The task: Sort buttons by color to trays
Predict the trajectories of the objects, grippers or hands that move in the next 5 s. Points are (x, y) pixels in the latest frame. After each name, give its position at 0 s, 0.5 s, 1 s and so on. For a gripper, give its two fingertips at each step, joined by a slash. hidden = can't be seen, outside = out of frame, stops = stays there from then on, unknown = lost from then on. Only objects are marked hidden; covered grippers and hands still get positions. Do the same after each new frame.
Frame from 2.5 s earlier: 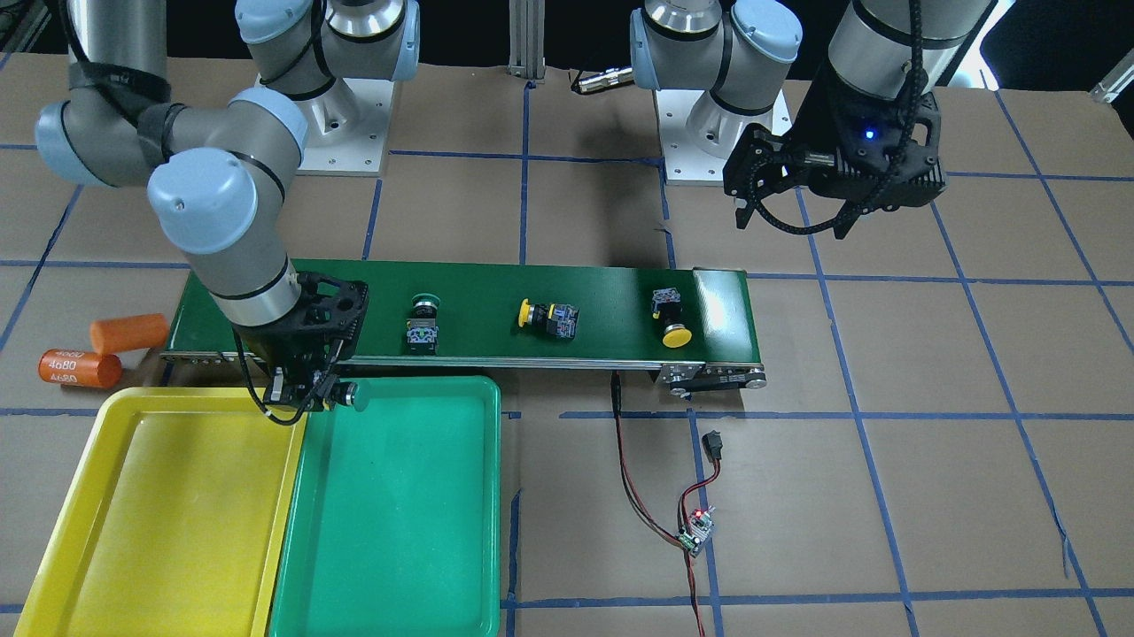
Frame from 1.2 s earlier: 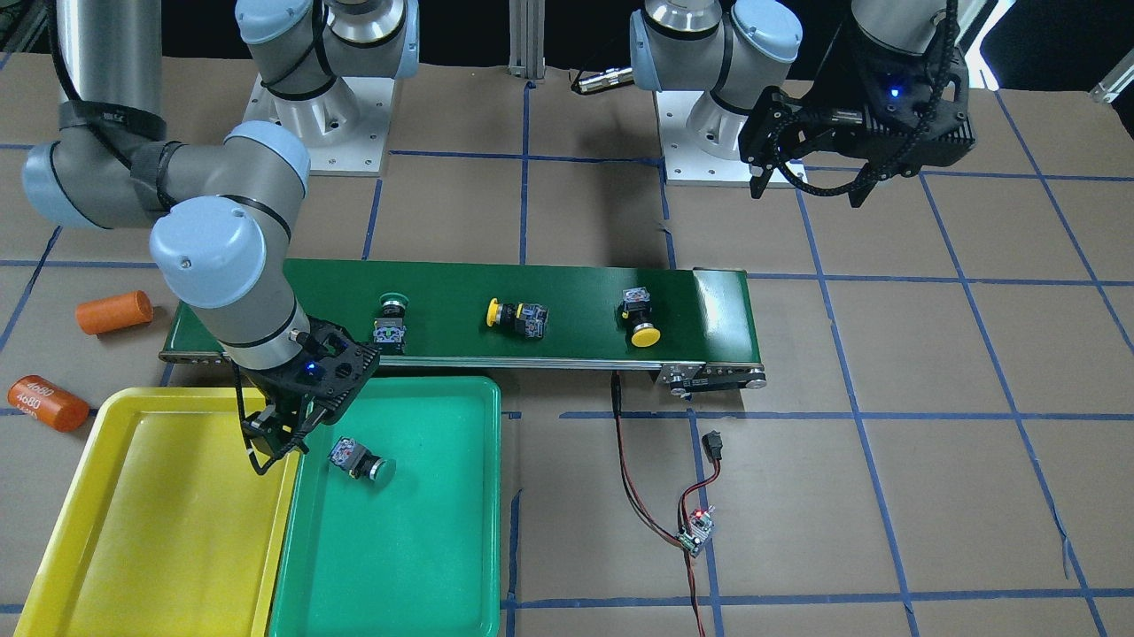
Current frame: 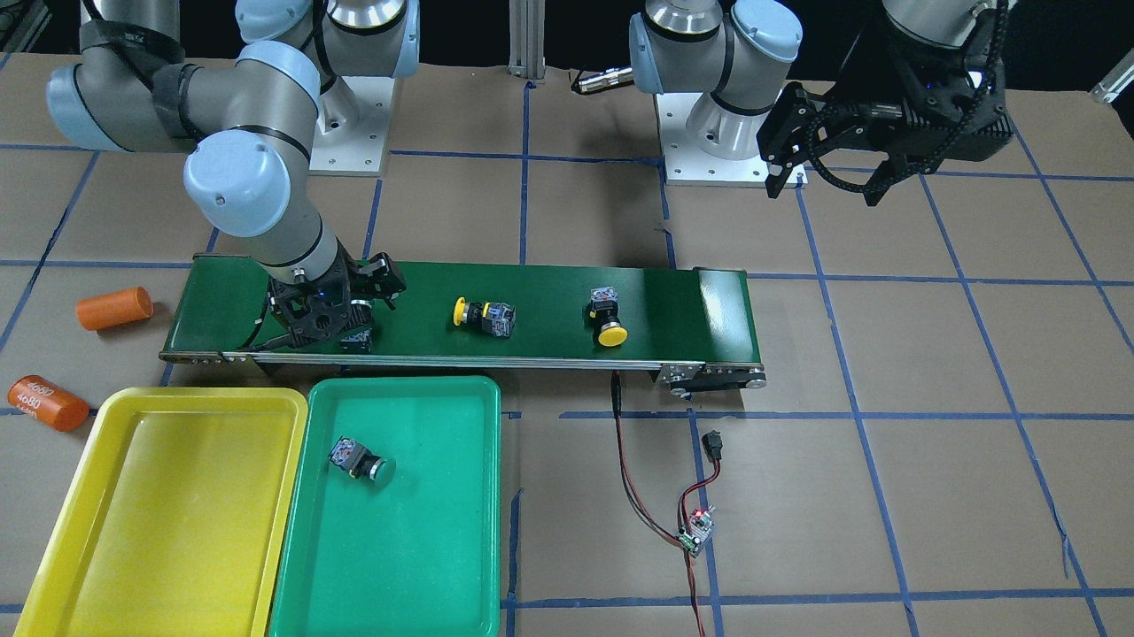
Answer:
green push button: (356, 322) (355, 335) (353, 348) (360, 387) (374, 424) (385, 426) stops
yellow push button: (484, 317) (471, 316) (458, 315) (444, 315) (430, 315) (418, 315) (405, 314) (392, 313) (379, 314) (367, 314) (354, 317)
yellow push button: (606, 317) (594, 317) (582, 317) (568, 316) (555, 315) (543, 315) (529, 315) (516, 315) (503, 315) (491, 314) (479, 313)
robot's right gripper: (392, 306)/(329, 328) (389, 307)/(342, 325) (373, 325)/(347, 335) (375, 397)/(347, 411) (384, 435)/(354, 452) (394, 409)/(327, 448) (363, 337)/(300, 385) (319, 278)/(277, 335) (332, 274)/(304, 325) (356, 271)/(328, 320) (360, 286)/(334, 334)

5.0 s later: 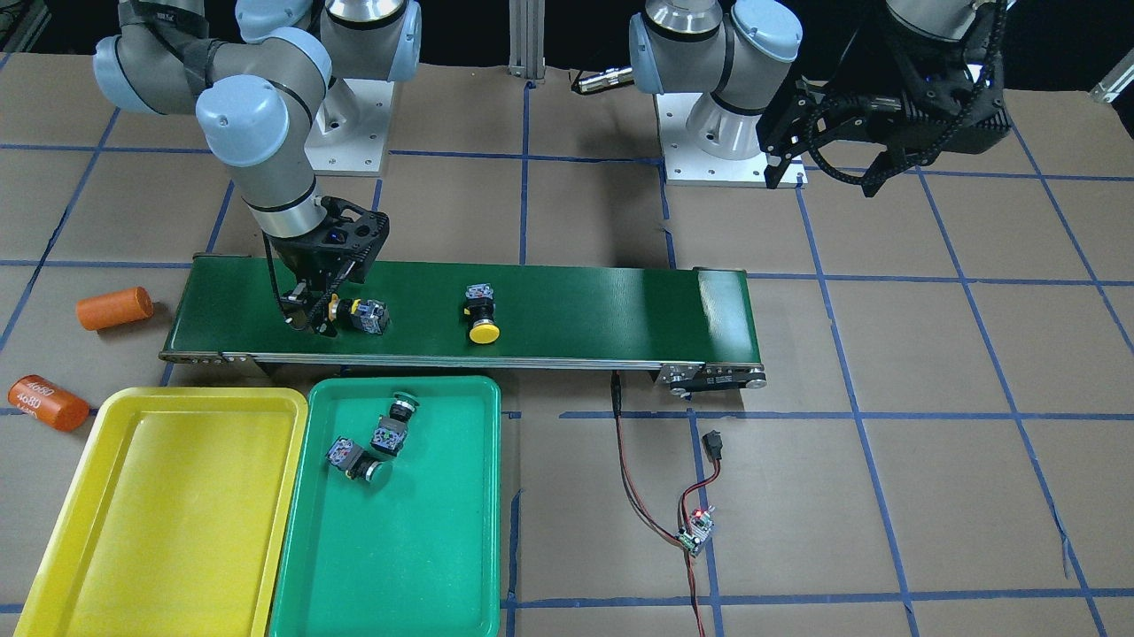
yellow push button: (356, 315) (338, 332) (318, 352) (278, 391) (238, 431) (200, 469) stops
yellow push button: (480, 313) (469, 313) (458, 313) (447, 313) (436, 313) (425, 313) (413, 313) (402, 312) (390, 311) (371, 326) (343, 358)
robot's right gripper: (360, 283)/(334, 332) (349, 314)/(336, 337) (324, 351)/(312, 369) (240, 443)/(225, 464) (204, 452)/(180, 488) (245, 384)/(195, 443) (324, 299)/(262, 339) (379, 268)/(316, 289) (412, 284)/(349, 300) (405, 294)/(363, 305) (385, 307)/(357, 315)

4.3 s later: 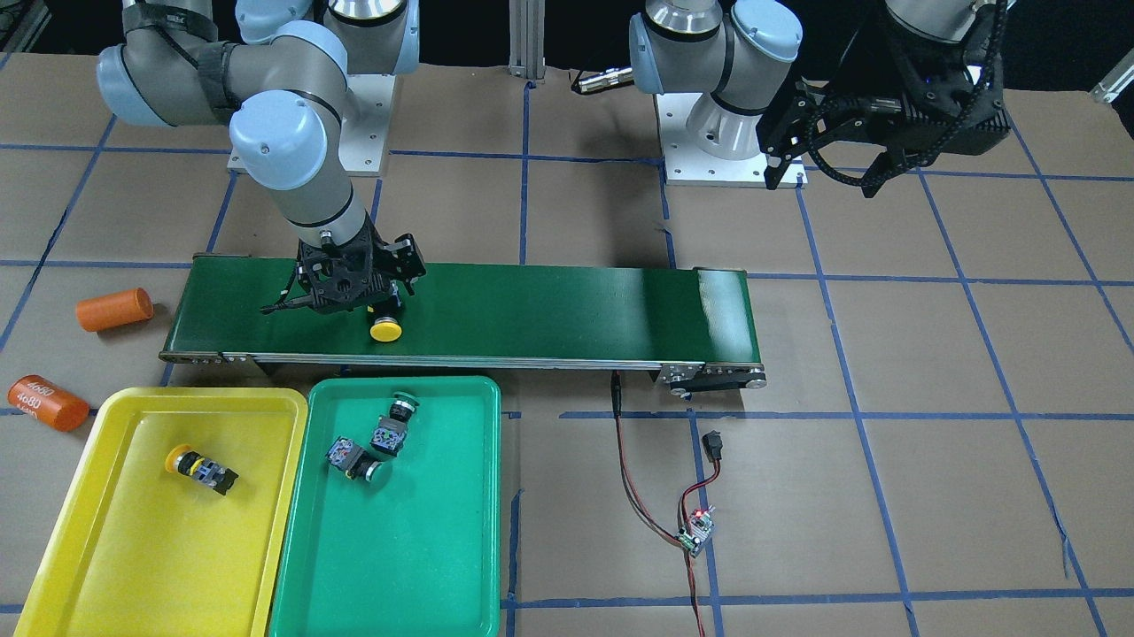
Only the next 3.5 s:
yellow push button: (385, 311) (357, 343) (329, 374) (277, 405) (238, 427) (246, 435) stops
robot's right gripper: (413, 289)/(354, 304) (394, 299)/(367, 306) (365, 335)/(335, 345) (274, 391)/(244, 406) (246, 396)/(199, 425) (248, 320)/(170, 360) (346, 194)/(260, 214) (364, 156)/(276, 158)

